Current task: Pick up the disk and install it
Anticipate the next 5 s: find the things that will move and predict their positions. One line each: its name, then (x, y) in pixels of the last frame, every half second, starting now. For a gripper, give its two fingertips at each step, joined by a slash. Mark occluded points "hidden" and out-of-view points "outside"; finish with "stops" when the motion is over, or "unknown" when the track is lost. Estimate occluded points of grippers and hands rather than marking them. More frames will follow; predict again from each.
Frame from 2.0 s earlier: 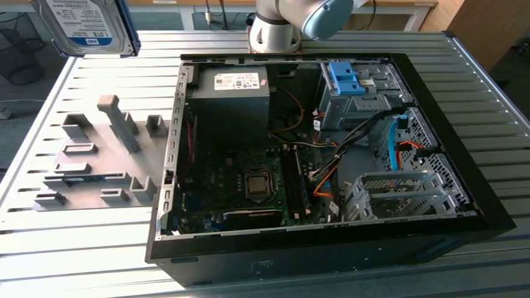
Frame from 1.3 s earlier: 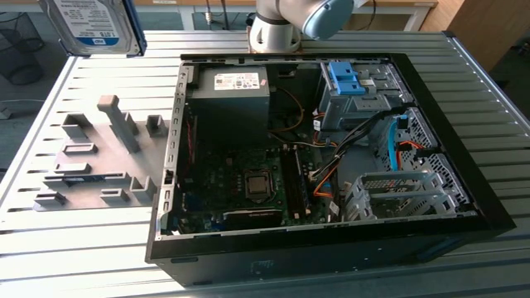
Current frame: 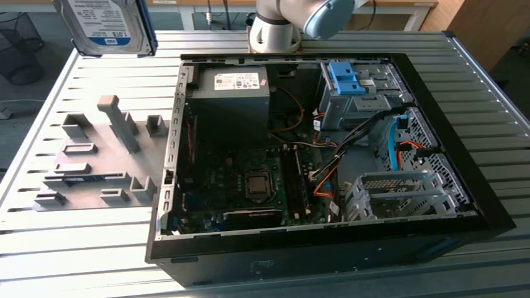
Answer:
hard disk in blue caddy: (95, 1) (102, 1) (108, 1) (113, 1) (117, 1) (121, 1) (125, 1) (128, 1) (132, 1) (135, 1) (139, 1)

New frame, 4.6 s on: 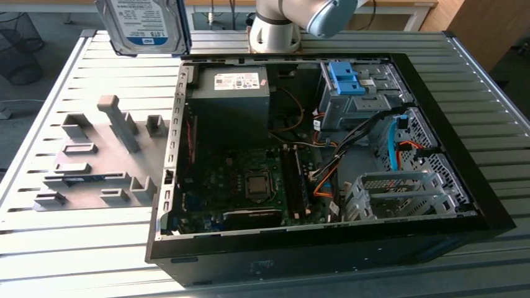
hard disk in blue caddy: (136, 1) (140, 1) (145, 1) (152, 1) (158, 1) (164, 1) (169, 1) (175, 1) stops

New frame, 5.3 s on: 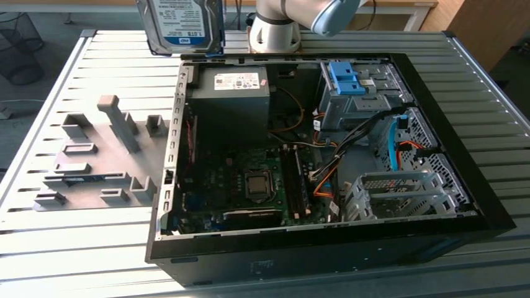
hard disk in blue caddy: (177, 1) (183, 1) (188, 1) (195, 1) (201, 1) (208, 1) (213, 1) (215, 1) (215, 2) (219, 2) (223, 4)

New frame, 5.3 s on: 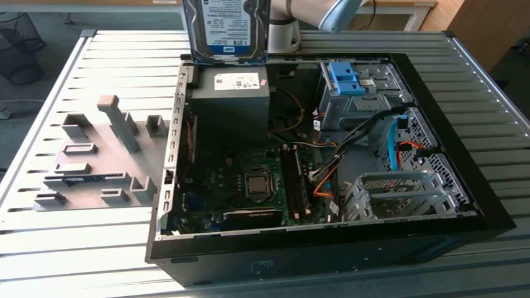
hard disk in blue caddy: (226, 4) (235, 4) (244, 5) (253, 5) (262, 5) (267, 8) (268, 13) (269, 18) (270, 24) (272, 27) (272, 28)
gripper: outside outside outside outside outside outside outside outside/(246, 2) outside/(246, 6) stops

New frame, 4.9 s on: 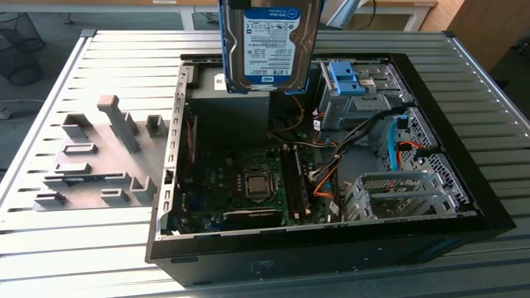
hard disk in blue caddy: (272, 28) (272, 28) (272, 28) (272, 29) (273, 33) (274, 43) (275, 47) (276, 50) (278, 54) (280, 56) (283, 58)
gripper: outside/(247, 10) outside/(247, 10) outside/(247, 10) outside/(247, 10) outside/(247, 12) (247, 8)/(248, 21) (249, 15)/(249, 30) (250, 18)/(251, 33) (250, 21)/(251, 36) (251, 24)/(252, 40) (256, 26)/(257, 41)

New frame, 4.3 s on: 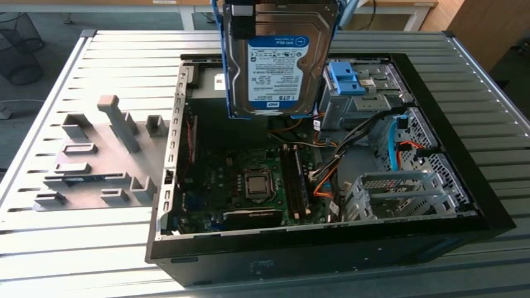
hard disk in blue caddy: (278, 55) (281, 57) (285, 58) (288, 60) (289, 60) (289, 62) (291, 65) (293, 72) (305, 76) (325, 78) (328, 86)
gripper: (251, 23)/(251, 38) (252, 26)/(253, 41) (261, 26)/(262, 42) (262, 27)/(263, 43) (262, 27)/(263, 43) (262, 28)/(264, 43) (263, 32)/(264, 48) (264, 38)/(266, 55) (277, 41)/(279, 58) (294, 43)/(298, 60) (300, 48)/(305, 65)

